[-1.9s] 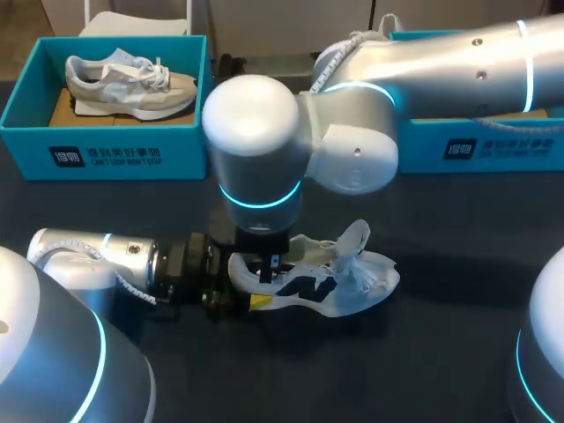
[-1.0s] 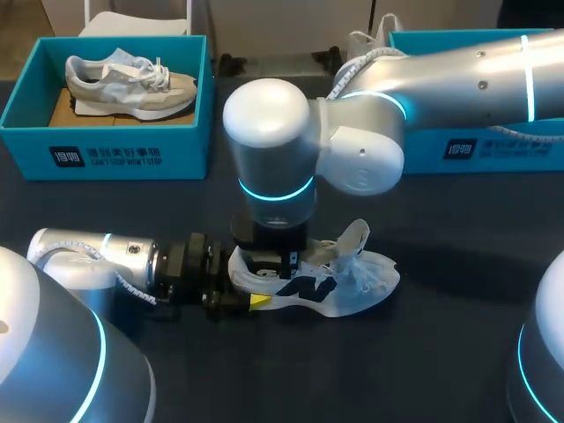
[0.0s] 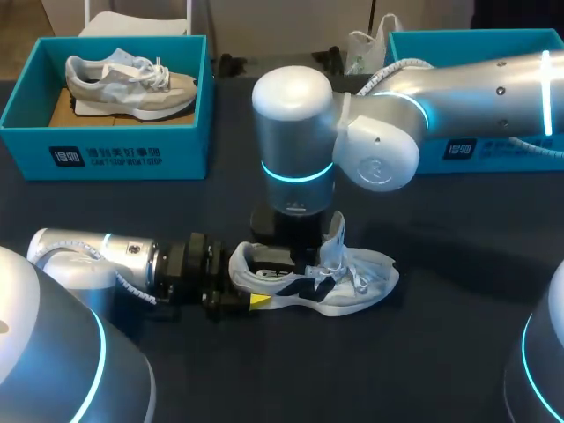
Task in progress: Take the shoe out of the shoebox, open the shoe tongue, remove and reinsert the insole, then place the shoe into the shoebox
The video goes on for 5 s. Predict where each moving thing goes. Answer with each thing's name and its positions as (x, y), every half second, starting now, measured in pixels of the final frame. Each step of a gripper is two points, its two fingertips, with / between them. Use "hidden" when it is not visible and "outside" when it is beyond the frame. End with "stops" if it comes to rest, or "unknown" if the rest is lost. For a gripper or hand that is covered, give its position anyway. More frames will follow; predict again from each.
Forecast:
black insole with white logo: (313, 282) (313, 282) (312, 284) (312, 284) (310, 285) (311, 282) (312, 277) (310, 272) stops
robot's right gripper: (308, 284)/(310, 268) (307, 284)/(309, 273) (303, 293)/(306, 280) (303, 287)/(303, 286) (300, 287)/(300, 287) (305, 276)/(305, 276) (314, 268)/(314, 267) (308, 255)/(308, 254) (304, 255)/(303, 245) (302, 259)/(301, 244) (299, 266)/(298, 254)

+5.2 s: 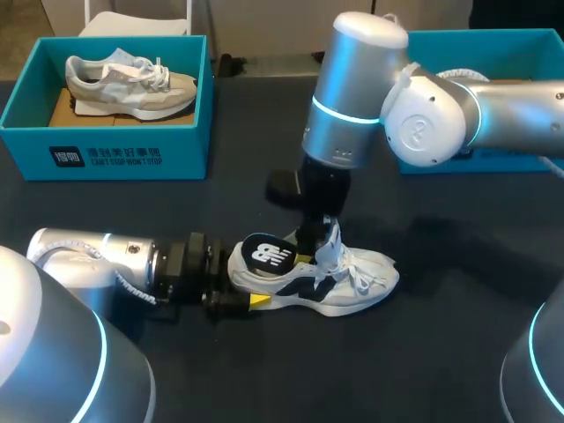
black insole with white logo: (311, 271) (308, 270) (306, 269) (297, 268) (289, 267) (289, 267) (289, 267) (289, 267) (284, 264) (278, 260) (255, 242)
robot's right gripper: (300, 267)/(299, 259) (306, 265)/(305, 264) (293, 259)/(292, 258) (273, 261)/(272, 259) (282, 260)/(270, 241) (281, 260)/(274, 245) (276, 258)/(271, 246) (273, 266)/(270, 257) (270, 266)/(268, 261) (257, 255)/(257, 255) (246, 245)/(246, 245)

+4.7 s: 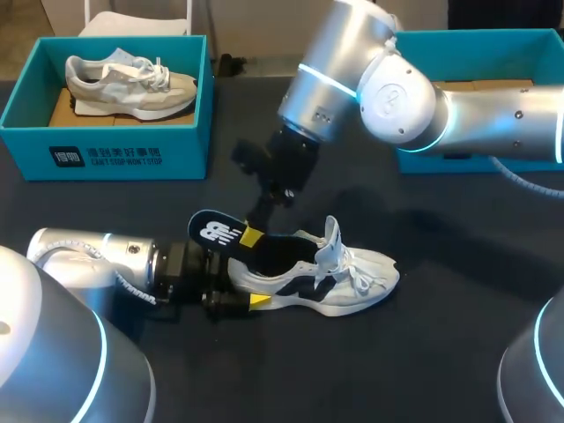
black insole with white logo: (263, 249) (250, 237) (237, 199) (240, 178) (250, 165) (269, 166) (290, 166) (318, 162) (351, 164) (357, 169) (358, 171)
robot's right gripper: (245, 246)/(245, 246) (233, 234)/(233, 233) (220, 194)/(220, 193) (223, 177)/(223, 176) (243, 157)/(242, 156) (248, 146)/(248, 145) (280, 156)/(280, 155) (314, 146)/(314, 145) (351, 147)/(350, 146) (351, 155)/(350, 154) (351, 156)/(351, 155)

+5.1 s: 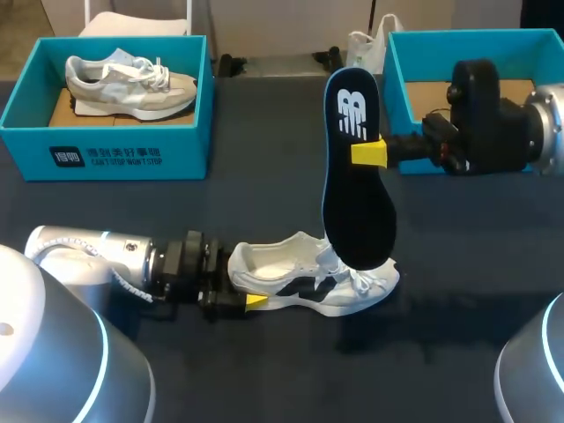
robot's left gripper: (268, 261)/(266, 298) (251, 260)/(248, 298) (243, 258)/(240, 297) (238, 253)/(231, 295) (230, 254)/(225, 295) (239, 240)/(234, 279) (237, 236)/(235, 277) (249, 233)/(246, 273) (272, 217)/(270, 257) (284, 233)/(284, 268) (287, 246)/(287, 264)

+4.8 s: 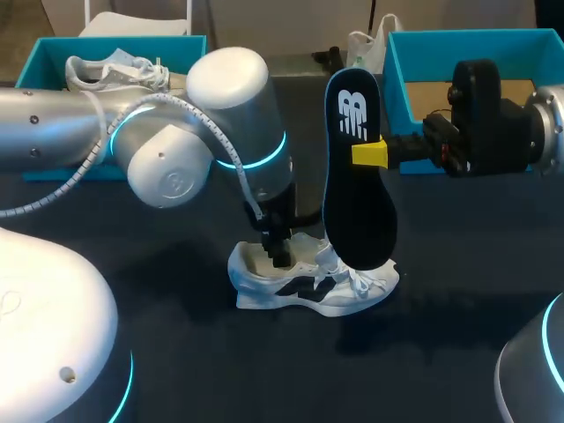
white sneaker with black side logo: (313, 276) (313, 277) (311, 277) (300, 275) (289, 273) (280, 274) (279, 279) (287, 287) (293, 290) stops
robot's left gripper: (287, 242)/(287, 267) (288, 249)/(288, 266) (290, 257)/(290, 259) (290, 241)/(289, 243) (287, 234)/(286, 236) (285, 234)/(283, 235) (291, 243)/(289, 244) (301, 254)/(298, 255) (311, 261)/(309, 261) (332, 254)/(312, 258) (344, 200)/(299, 219)

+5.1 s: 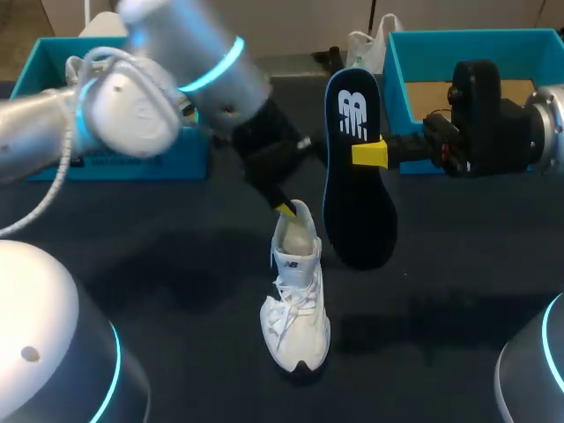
black insole with white logo: (358, 171) (358, 171) (358, 171) (364, 166) (369, 152) (367, 132) (366, 121) (361, 116) (359, 120) (347, 120) (340, 120)
robot's left gripper: (341, 188)/(297, 211) (317, 143)/(284, 181) (313, 118)/(290, 161) (291, 104)/(281, 150) (289, 99)/(285, 145) (289, 98)/(285, 145) (289, 98)/(285, 144) (289, 98)/(285, 145) (289, 98)/(285, 145) (293, 103)/(289, 147) (312, 101)/(307, 143)
robot's right gripper: (352, 156)/(352, 156) (352, 156)/(352, 156) (352, 156)/(352, 156) (353, 154)/(353, 154) (371, 119)/(371, 119) (365, 107)/(365, 107) (358, 93)/(358, 94) (356, 87)/(356, 88) (355, 87)/(355, 88) (344, 87)/(344, 88) (337, 86)/(336, 87)

